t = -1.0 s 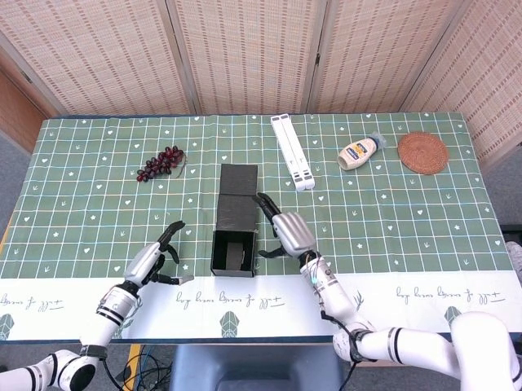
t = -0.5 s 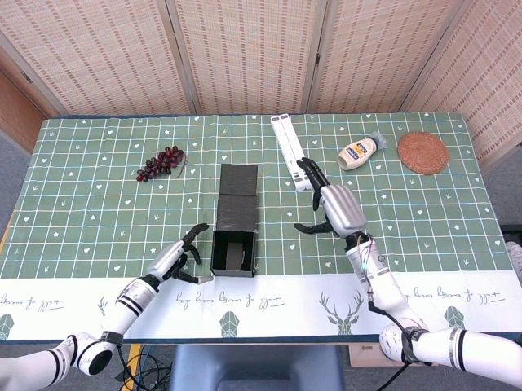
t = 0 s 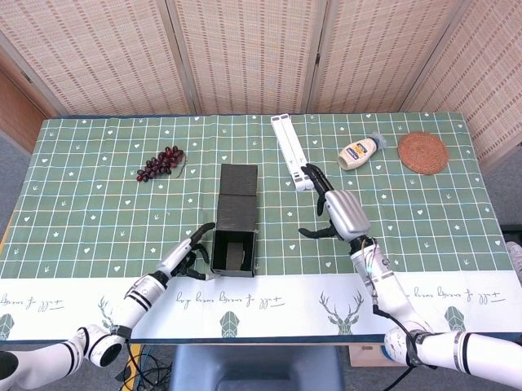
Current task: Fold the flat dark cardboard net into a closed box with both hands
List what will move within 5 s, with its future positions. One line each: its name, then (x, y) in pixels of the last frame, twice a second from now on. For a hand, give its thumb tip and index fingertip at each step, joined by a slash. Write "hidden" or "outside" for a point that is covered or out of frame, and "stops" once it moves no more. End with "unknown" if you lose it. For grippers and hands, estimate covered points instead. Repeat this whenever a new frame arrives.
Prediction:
black cardboard box: (235, 223) (234, 219) (232, 220) (234, 229) (239, 252) (236, 257) (226, 256) (223, 255) (222, 253) (221, 248) (221, 246)
left robot hand: (217, 276)/(215, 224) (222, 270)/(213, 225) (221, 275)/(210, 229) (221, 284)/(212, 235) (226, 285)/(217, 237) (217, 276)/(213, 229) (209, 274)/(205, 222) (202, 275)/(193, 221) (191, 277)/(180, 223) (179, 286)/(172, 228) (176, 289)/(170, 231)
right robot hand: (299, 231)/(302, 168) (300, 232)/(305, 171) (285, 231)/(290, 174) (258, 228)/(266, 174) (237, 222)/(247, 171) (232, 244)/(227, 192) (234, 257)/(214, 210) (233, 258)/(208, 221) (230, 256)/(206, 228) (226, 256)/(208, 235) (229, 256)/(216, 239)

